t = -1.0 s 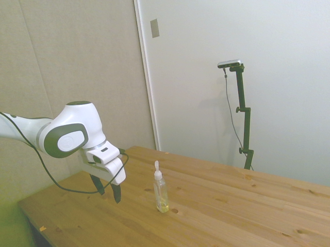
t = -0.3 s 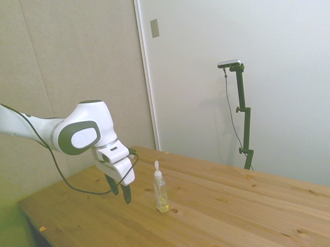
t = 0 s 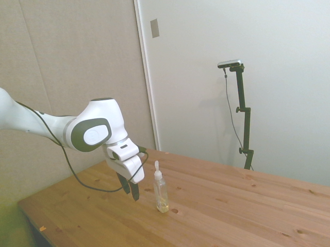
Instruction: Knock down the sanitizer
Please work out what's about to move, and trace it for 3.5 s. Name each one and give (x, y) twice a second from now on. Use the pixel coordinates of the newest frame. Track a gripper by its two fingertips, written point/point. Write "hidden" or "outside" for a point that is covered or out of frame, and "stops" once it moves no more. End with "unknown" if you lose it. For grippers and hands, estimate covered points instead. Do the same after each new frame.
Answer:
clear sanitizer pump bottle: (161, 191) (161, 191) (161, 191) (173, 190) (176, 190) stops
gripper: (137, 198)/(128, 191) (144, 195)/(141, 192) (151, 193)/(151, 193) (167, 186)/(167, 186) (179, 176)/(179, 176) (180, 179)/(180, 179) (172, 185)/(168, 183) (154, 190)/(144, 183)

